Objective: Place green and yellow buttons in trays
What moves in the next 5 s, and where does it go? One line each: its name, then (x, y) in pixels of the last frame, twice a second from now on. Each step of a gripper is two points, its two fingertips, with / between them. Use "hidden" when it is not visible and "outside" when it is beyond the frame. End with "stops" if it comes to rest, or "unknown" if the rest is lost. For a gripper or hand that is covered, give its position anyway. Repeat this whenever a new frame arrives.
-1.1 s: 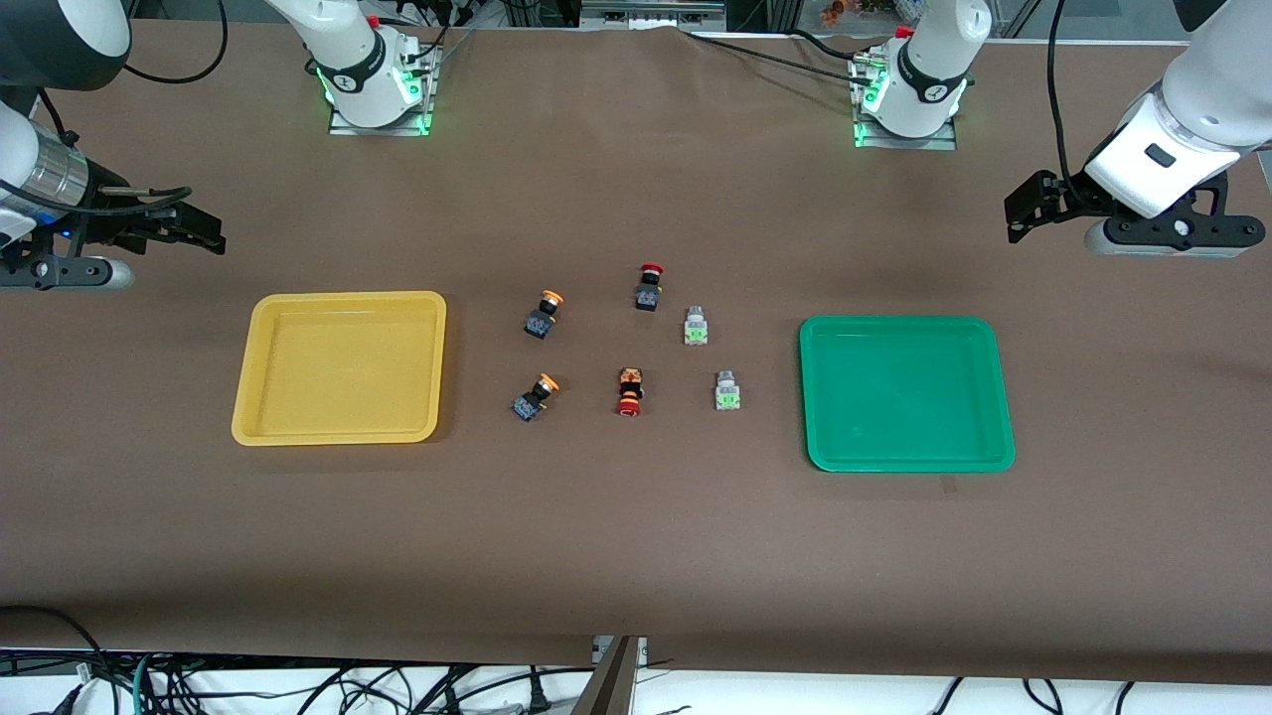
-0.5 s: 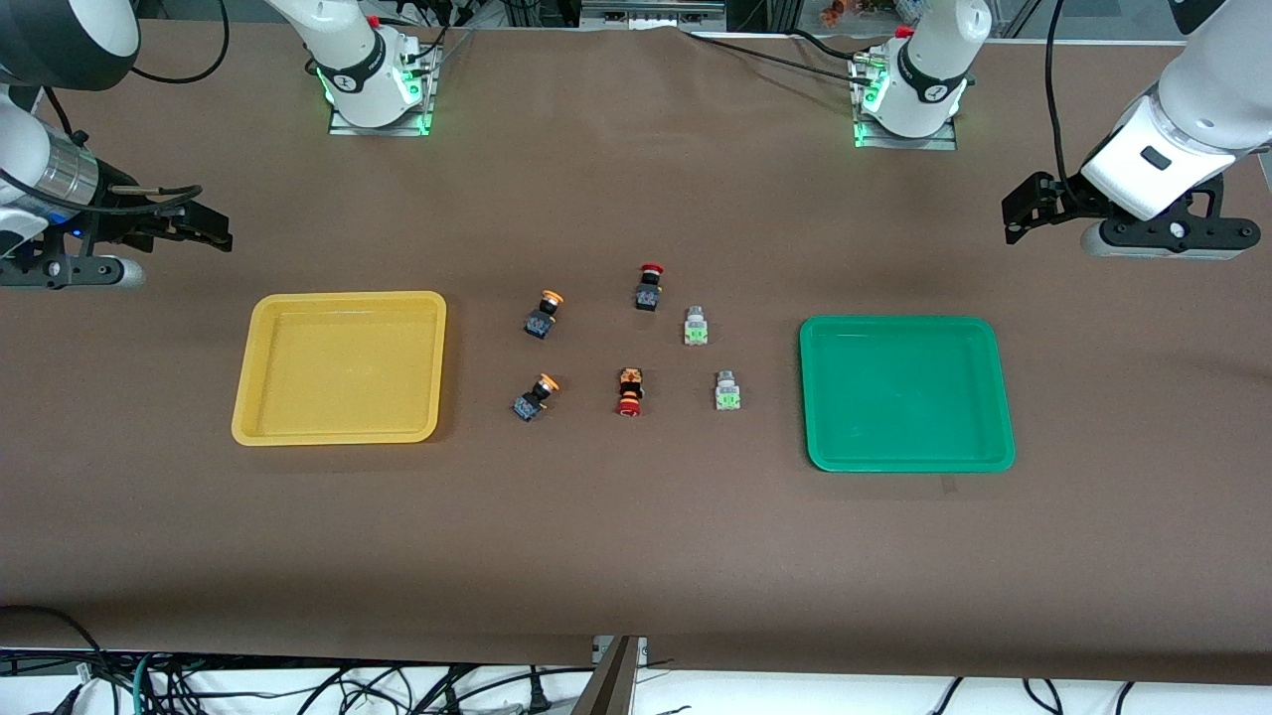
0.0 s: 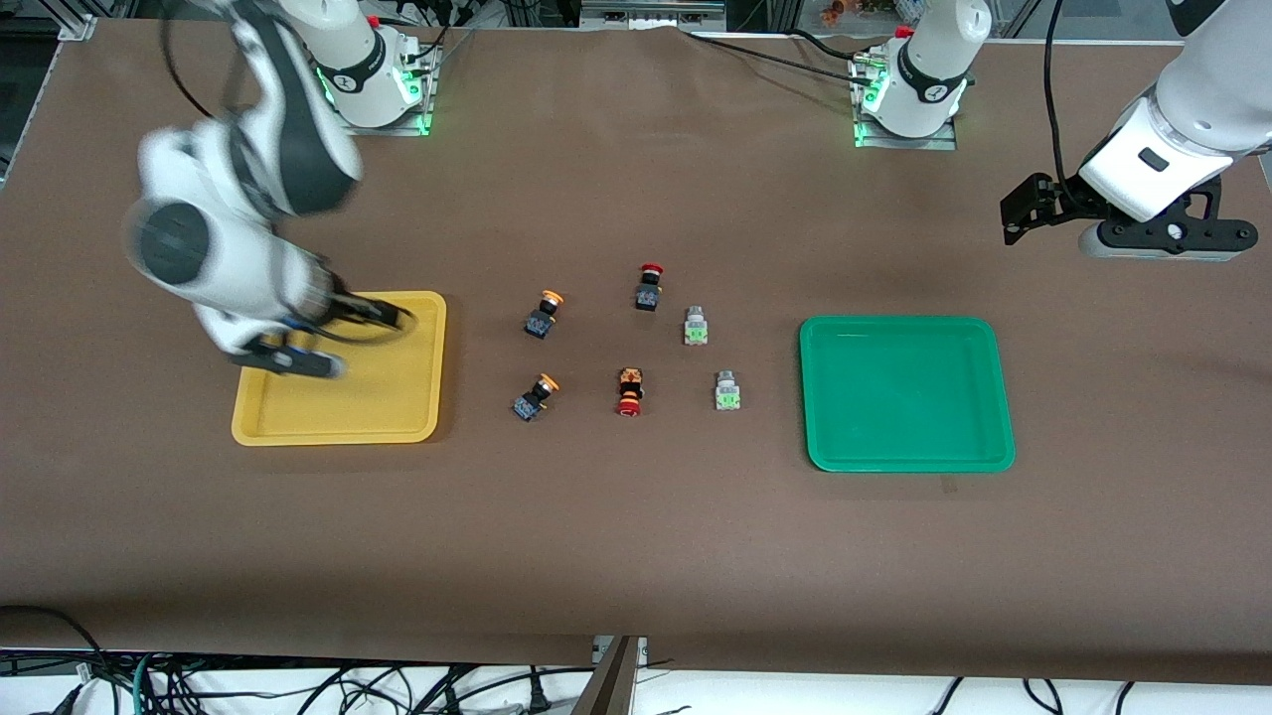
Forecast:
yellow-capped black button: (535, 395) (535, 395) (535, 395) (533, 395) (527, 393) (445, 372) (359, 343) (350, 338) hidden (350, 338) (350, 338)
robot's left gripper: (1009, 238)/(1089, 240) (1008, 239)/(1088, 241) (1008, 239)/(1088, 241) (1008, 239)/(1088, 241) (1008, 239)/(1088, 241) (1002, 243)/(1081, 246) (894, 312)/(963, 325) (736, 413)/(793, 422) (707, 403)/(760, 408) (704, 397)/(736, 399) (767, 409)/(791, 411)
robot's right gripper: (332, 313)/(391, 323) (459, 362)/(505, 389) (508, 382)/(547, 415) (516, 381)/(551, 411) (521, 392)/(539, 407) (439, 375)/(461, 388) (348, 342)/(373, 348) (328, 338)/(369, 339) (399, 324)/(451, 341) (519, 297)/(564, 320) (521, 303)/(558, 322)

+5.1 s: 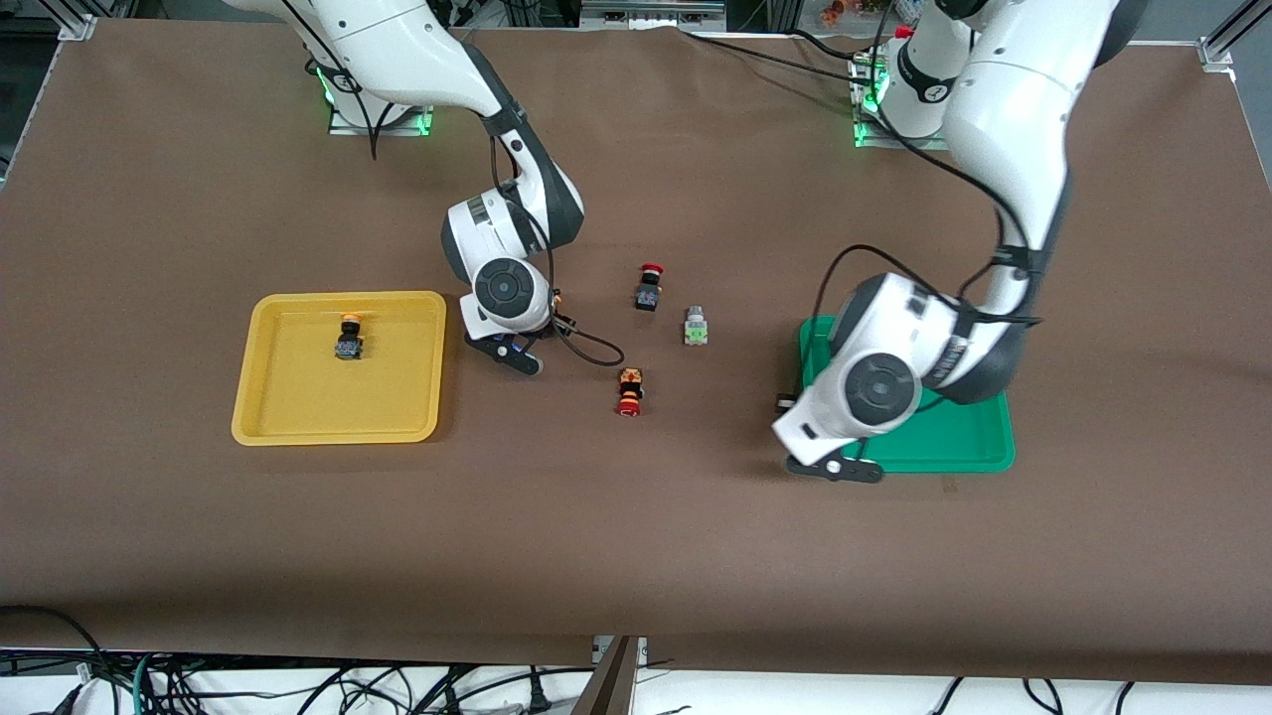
yellow-capped black button: (543, 314) hidden (364, 354) (392, 357) stops
green and white button: (696, 326) (696, 326) (696, 326) hidden hidden hidden hidden hidden hidden (930, 389) (930, 389)
robot's left gripper: (799, 411)/(824, 414) (859, 413)/(887, 421) (791, 382)/(846, 398) (686, 323)/(738, 333) (677, 327)/(722, 333) (691, 332)/(713, 334) (822, 355)/(847, 362) (928, 381)/(951, 392) (920, 382)/(962, 402) (966, 356)/(1041, 375) (1036, 281)/(1115, 286)
robot's right gripper: (526, 307)/(555, 322) (450, 328)/(472, 337) (354, 345)/(378, 352) (348, 348)/(401, 361) (255, 342)/(317, 362) (156, 288)/(224, 304) (154, 294)/(216, 307) (144, 251)/(212, 256) stops

